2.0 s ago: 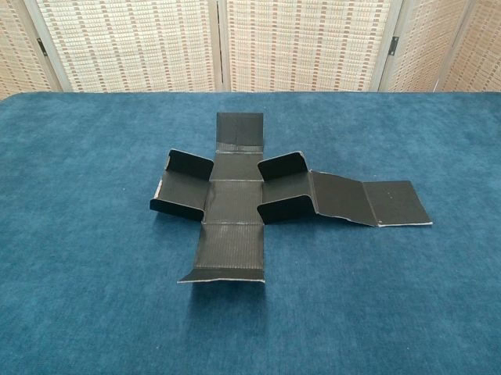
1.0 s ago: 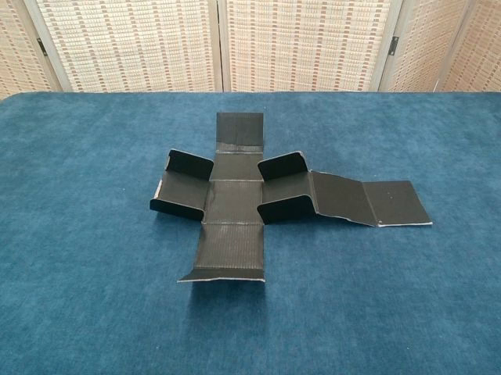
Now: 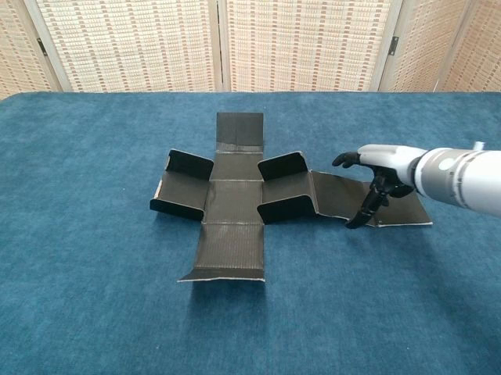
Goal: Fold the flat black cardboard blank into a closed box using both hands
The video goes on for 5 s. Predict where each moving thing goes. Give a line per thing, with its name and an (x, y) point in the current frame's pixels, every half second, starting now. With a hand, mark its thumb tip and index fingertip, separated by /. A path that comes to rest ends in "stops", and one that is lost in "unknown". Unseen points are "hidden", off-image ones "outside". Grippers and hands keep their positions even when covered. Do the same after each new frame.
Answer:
black cardboard box: (265, 198) (265, 198) (261, 198) (236, 209) (230, 210) (230, 210) (230, 215) (228, 218) (226, 217) (225, 216) (213, 216)
left robot hand: outside outside outside (19, 183)/(44, 120) (84, 196)/(112, 127) (125, 214)/(153, 145) (157, 219)/(185, 142) (176, 229)/(204, 154) (187, 241)/(208, 176) (190, 239)/(207, 184) (179, 235)/(198, 181)
right robot hand: (347, 226)/(333, 164) (337, 224)/(327, 168) (333, 220)/(323, 172) (306, 223)/(295, 170) (299, 222)/(288, 170) (298, 221)/(287, 169) (294, 211)/(269, 158) (282, 194)/(237, 145) (268, 183)/(210, 143) (258, 180)/(184, 131) (263, 168)/(199, 103)

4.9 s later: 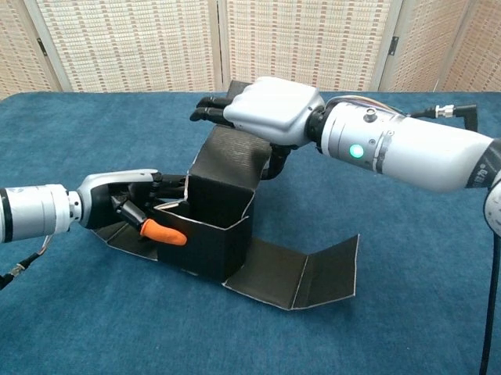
black cardboard box: (219, 220) (191, 199) (162, 136) (146, 77) (160, 64) (163, 90) (170, 115) (183, 155) (194, 190) (198, 202) (199, 205)
left robot hand: (185, 241)/(204, 184) (158, 213)/(175, 166) (134, 136)/(149, 115) (120, 67)/(132, 68) (126, 53)/(135, 57) (132, 86)/(145, 79) (142, 120)/(156, 101) (161, 171)/(173, 132) (179, 220)/(192, 161) (186, 237)/(201, 173) (186, 239)/(199, 174)
right robot hand: (257, 177)/(191, 118) (287, 134)/(229, 42) (337, 91)/(325, 12) (349, 67)/(367, 0) (277, 75)/(291, 0) (243, 65)/(241, 0) (222, 93)/(196, 0) (224, 151)/(171, 43) (241, 204)/(175, 121) (239, 221)/(179, 158) (236, 228)/(187, 183)

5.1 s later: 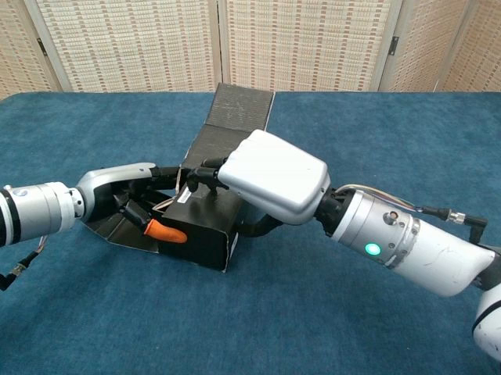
black cardboard box: (199, 205) (203, 208) (204, 209) (205, 210) stops
left robot hand: (186, 239)/(199, 174) (186, 240)/(199, 174) (187, 243)/(200, 174) (188, 244)/(202, 174) (185, 247)/(199, 173) (183, 250)/(197, 173) (183, 249)/(197, 172) (184, 249)/(198, 172) (182, 247)/(195, 172) (180, 249)/(193, 173) (177, 247)/(191, 172)
right robot hand: (236, 229)/(189, 187) (236, 231)/(196, 194) (236, 233)/(208, 205) (236, 232)/(213, 208) (239, 231)/(216, 209) (238, 231)/(214, 209) (237, 231)/(211, 207) (239, 233)/(195, 202) (239, 235)/(201, 210) (242, 233)/(207, 207) (244, 233)/(203, 206)

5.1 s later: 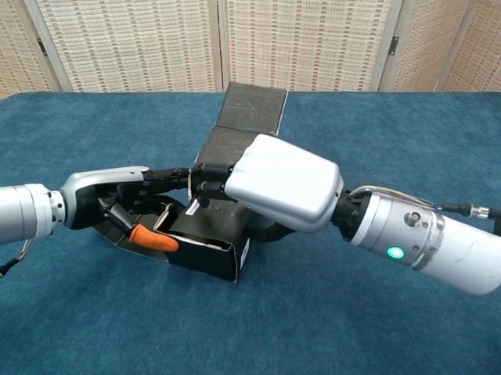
black cardboard box: (207, 213) (211, 216) (212, 216) (213, 218) (215, 214) (219, 208) (221, 206) (222, 205) (220, 202) (212, 188) (211, 185)
left robot hand: (177, 246)/(191, 172) (179, 247)/(193, 173) (185, 244)/(193, 179) (186, 244)/(192, 180) (184, 241)/(192, 180) (178, 228)/(189, 167) (165, 209)/(180, 138) (145, 198)/(163, 122) (129, 185)/(147, 110) (123, 183)/(143, 108) (119, 185)/(141, 108)
right robot hand: (245, 233)/(203, 205) (249, 247)/(202, 209) (252, 245)/(207, 210) (254, 247)/(223, 224) (255, 244)/(233, 223) (267, 233)/(233, 195) (289, 221)/(225, 141) (321, 274)/(294, 183) (268, 272)/(273, 189) (250, 235)/(267, 164) (239, 239)/(260, 170)

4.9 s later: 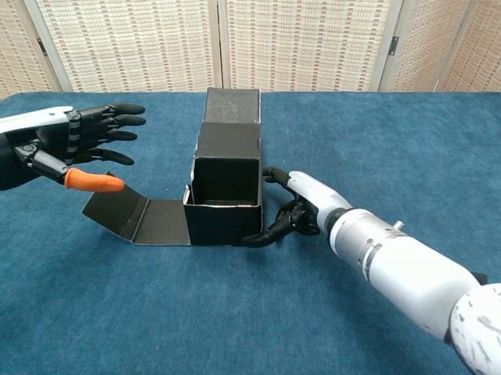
black cardboard box: (212, 187) (208, 180) (210, 126) (215, 92) (226, 130) (222, 151) (216, 164) (219, 173) (231, 184) (234, 199) (232, 205)
left robot hand: (124, 185)/(144, 109) (103, 186)/(127, 105) (88, 193)/(106, 171) (133, 265)/(171, 220) (125, 158)/(151, 119) (141, 141)/(170, 102) (160, 157)/(193, 121) (171, 182)/(207, 156) (182, 211)/(214, 186) (191, 228)/(224, 207) (189, 236)/(220, 220)
right robot hand: (243, 241)/(262, 172) (225, 230)/(252, 162) (213, 164)/(247, 122) (220, 127)/(260, 96) (239, 173)/(270, 128) (231, 200)/(262, 146) (223, 219)/(252, 158) (228, 230)/(251, 163) (245, 238)/(262, 170) (252, 253)/(264, 181) (252, 259)/(263, 185)

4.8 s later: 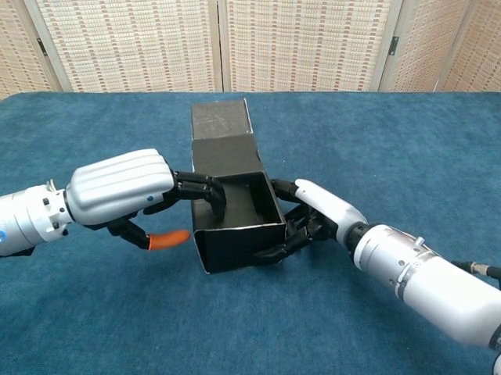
black cardboard box: (233, 203) (229, 207) (226, 211) (224, 212) (224, 208) (224, 202) (214, 202) (207, 205) (206, 206) (207, 207) (210, 209)
left robot hand: (188, 234)/(221, 217) (191, 239)/(220, 223) (193, 244)/(213, 230) (190, 246)/(204, 233) (187, 240)/(201, 221) (180, 229)/(205, 199) (155, 207)/(197, 144) (138, 205)/(172, 133) (139, 226)/(170, 156) (152, 248)/(181, 179) (173, 254)/(191, 188)
right robot hand: (253, 256)/(265, 184) (250, 262)/(260, 186) (246, 268)/(256, 189) (246, 269)/(254, 190) (243, 266)/(255, 189) (239, 259)/(255, 185) (227, 254)/(244, 182) (227, 270)/(240, 188) (257, 236)/(267, 148) (295, 177)/(302, 86) (302, 170)/(311, 84)

